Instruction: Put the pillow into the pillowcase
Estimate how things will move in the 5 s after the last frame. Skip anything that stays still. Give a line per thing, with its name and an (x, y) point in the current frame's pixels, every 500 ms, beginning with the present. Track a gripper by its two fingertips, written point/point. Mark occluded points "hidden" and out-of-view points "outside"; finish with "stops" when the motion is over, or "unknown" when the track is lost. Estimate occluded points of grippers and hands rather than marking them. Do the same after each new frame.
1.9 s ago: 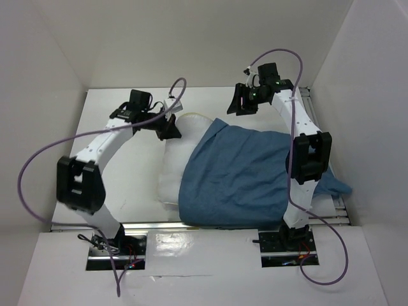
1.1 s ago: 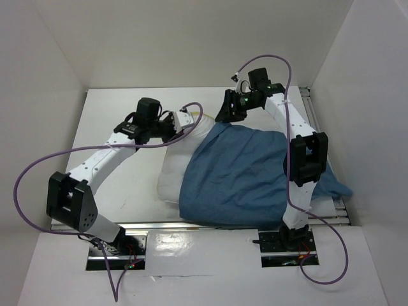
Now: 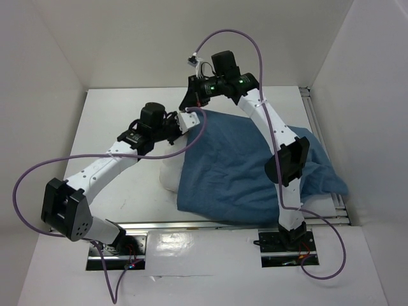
white pillow with yellow band: (225, 163) (228, 155) (235, 146) (237, 139) (237, 136) (239, 133) stops
blue pillowcase: (247, 168) (249, 160) (255, 155) (256, 149) (256, 147) (256, 144) stops
robot's left gripper: (187, 129)/(187, 129) (174, 111)/(186, 123) (148, 107)/(154, 107) (164, 149)/(165, 142) (170, 156)/(170, 149) (184, 164)/(184, 157) (184, 163)/(185, 156) (176, 158)/(176, 150) (182, 161)/(183, 153) (181, 161)/(181, 152) (193, 164)/(193, 164)
robot's right gripper: (179, 109)/(179, 109) (195, 91)/(195, 91) (219, 74)/(219, 74) (224, 63)/(224, 63) (227, 60)/(227, 60) (229, 56)/(229, 56) (234, 49)/(234, 49) (235, 50)/(235, 50) (234, 51)/(234, 51) (232, 53)/(232, 53) (231, 53)/(231, 53)

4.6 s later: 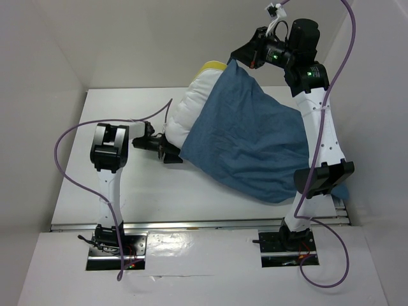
white pillow with yellow band: (238, 130) (239, 131) (221, 112) (198, 98) (201, 81) (204, 80) (203, 87) (203, 84) (191, 78) (188, 72) (203, 81)
blue pillowcase: (256, 141) (256, 142) (233, 134) (199, 118) (202, 102) (204, 102) (203, 110) (203, 104) (190, 89) (186, 75) (204, 78)
robot's left gripper: (183, 162)/(183, 154) (192, 162)/(192, 162) (157, 113)/(157, 113) (139, 61)/(139, 61) (150, 65)/(150, 65) (135, 37)/(135, 37) (139, 40)/(139, 40) (149, 60)/(149, 60) (136, 5)/(136, 5) (140, 33)/(140, 33) (102, 12)/(102, 12)
robot's right gripper: (232, 53)/(232, 53) (231, 54)/(231, 54) (250, 44)/(250, 44) (273, 35)/(273, 35) (277, 42)/(277, 42) (286, 36)/(286, 36) (285, 28)/(285, 28) (272, 48)/(272, 48) (268, 42)/(268, 42) (264, 42)/(264, 42) (297, 7)/(297, 7)

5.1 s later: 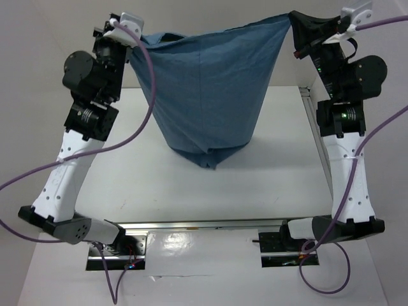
white pillow with yellow band: (207, 91) (198, 88) (199, 98) (202, 125) (203, 137) (203, 143) stops
blue pillowcase: (208, 88) (199, 82) (201, 89) (202, 127) (203, 142) (203, 147) stops
robot's left gripper: (112, 17)/(112, 17) outside outside (145, 53)/(145, 53) (131, 66)/(151, 73) (167, 79)/(185, 90) (180, 89)/(197, 101) (162, 104)/(182, 112) (148, 110)/(168, 113) (152, 111)/(170, 115) (149, 115)/(168, 118)
robot's right gripper: (293, 10)/(293, 10) outside outside (270, 57)/(270, 57) (271, 71)/(285, 68) (262, 102)/(277, 98) (258, 106)/(278, 100) (259, 124)/(279, 120) (265, 127)/(285, 126) (264, 127)/(284, 127) (263, 128)/(282, 128)

